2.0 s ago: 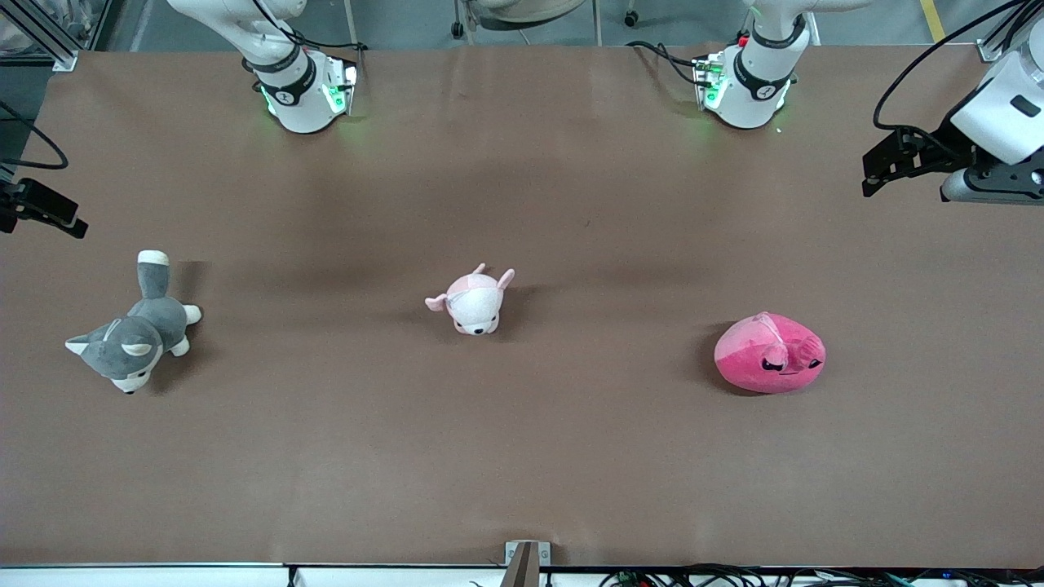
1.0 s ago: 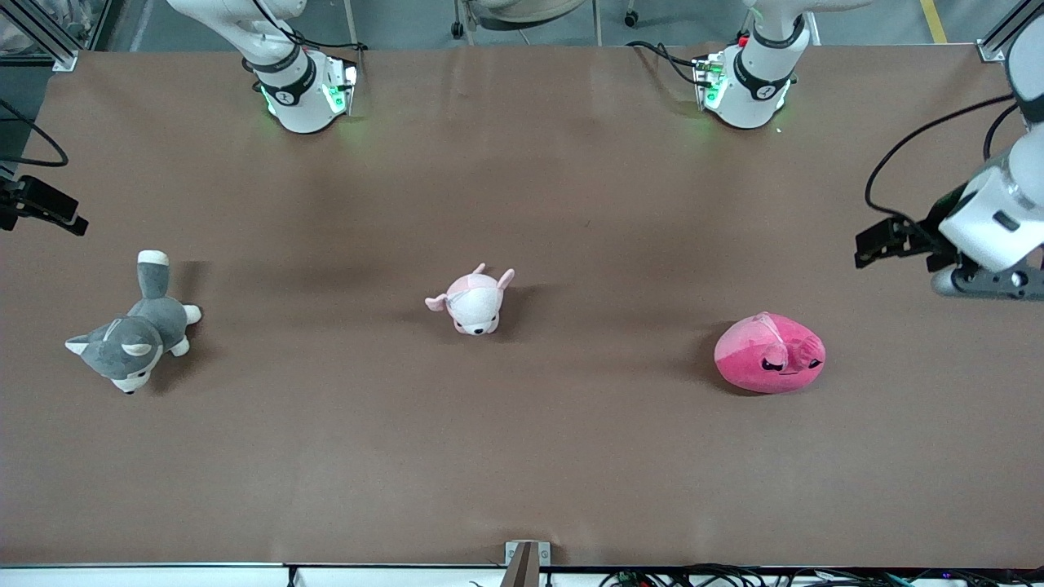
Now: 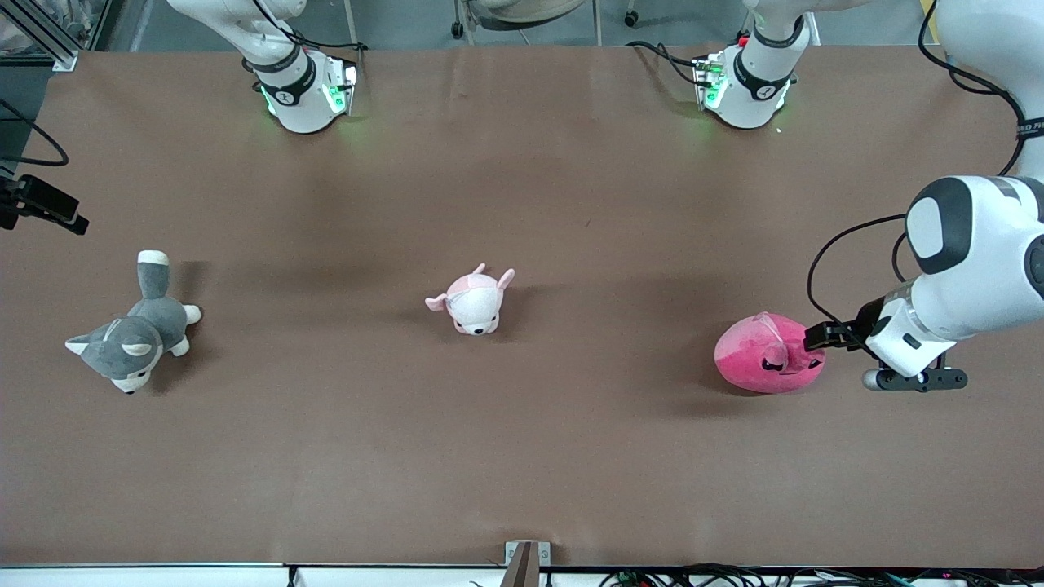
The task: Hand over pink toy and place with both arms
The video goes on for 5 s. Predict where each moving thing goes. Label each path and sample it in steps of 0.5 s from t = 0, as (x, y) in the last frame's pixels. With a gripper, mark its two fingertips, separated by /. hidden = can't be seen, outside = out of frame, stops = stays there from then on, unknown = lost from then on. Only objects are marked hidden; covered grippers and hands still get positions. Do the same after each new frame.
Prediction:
round bright pink plush toy: (770, 354) (772, 354) (775, 355) (759, 339) (702, 292) (608, 251) (482, 233) (446, 230) (427, 238) stops
robot's left gripper: (809, 347)/(848, 346) (802, 354)/(830, 353) (810, 355)/(814, 354) (793, 328)/(798, 329) (718, 274)/(723, 274) (609, 221)/(614, 221) (501, 204)/(507, 204) (448, 198)/(453, 198) (424, 203)/(429, 202) (415, 206)/(420, 206) (414, 206)/(419, 206)
robot's right gripper: (16, 223)/(82, 228) (16, 223)/(82, 228) (16, 222)/(82, 228) (17, 221)/(83, 226) (19, 219)/(84, 224) (21, 217)/(86, 222) (56, 218)/(122, 218) (155, 220)/(199, 208) (252, 226)/(275, 216) (300, 206)/(322, 196) (327, 202)/(351, 193)

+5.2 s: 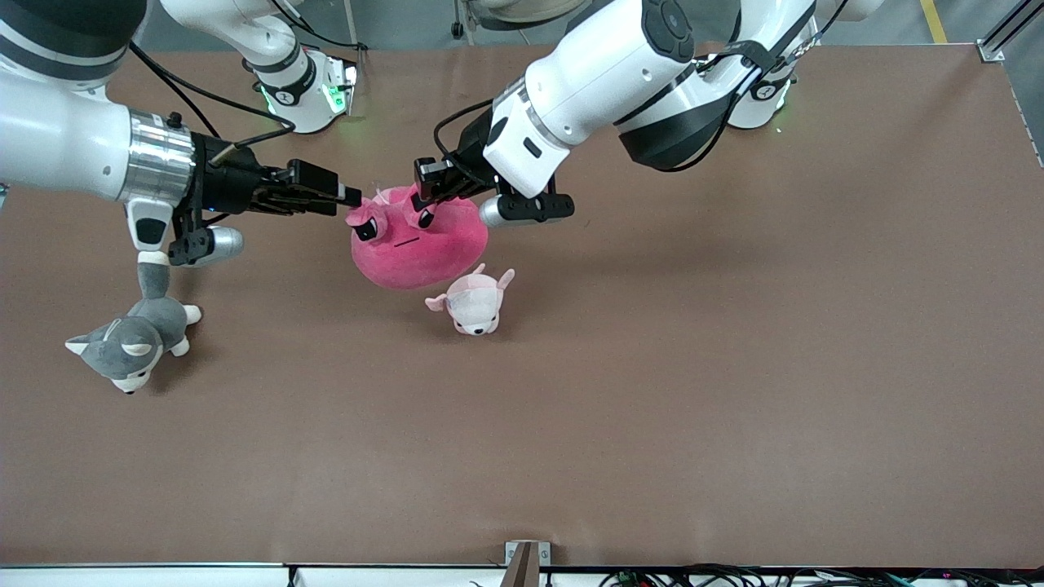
round bright pink plush toy: (419, 238) (418, 238) (416, 240) (415, 241) (372, 264) (319, 292) (295, 311) (295, 322) (301, 325) stops
robot's left gripper: (414, 206)/(419, 206) (413, 207)/(419, 206) (413, 207)/(418, 207) (410, 208)/(421, 207) (405, 216)/(454, 213) (528, 273)/(579, 258) (698, 269)/(761, 257) (836, 252)/(910, 247) (884, 204)/(961, 201) (862, 180)/(935, 171) (874, 179)/(948, 172)
robot's right gripper: (337, 207)/(361, 199) (347, 214)/(370, 207) (359, 225)/(370, 222) (371, 220)/(374, 219) (359, 224)/(362, 223) (270, 266)/(272, 266) (252, 309)/(254, 310) (258, 319)/(259, 320) (259, 323)/(260, 323) (265, 315)/(266, 315) (268, 317)/(268, 317)

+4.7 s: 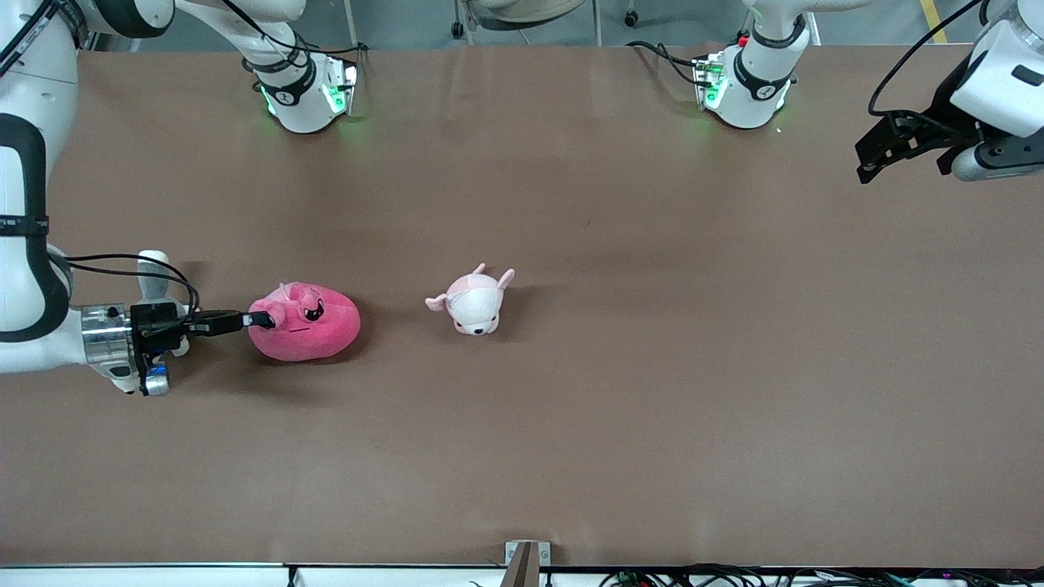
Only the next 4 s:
robot's left gripper: (863, 178)/(936, 169) (888, 181)/(962, 174) (889, 184)/(962, 177) (882, 187)/(955, 181) stops
robot's right gripper: (266, 316)/(266, 316) (269, 317)/(270, 318) (239, 327)/(248, 330) (156, 313)/(191, 312) (56, 279)/(120, 278) (22, 275)/(90, 276) outside/(59, 272) outside/(70, 247) (11, 233)/(80, 235)

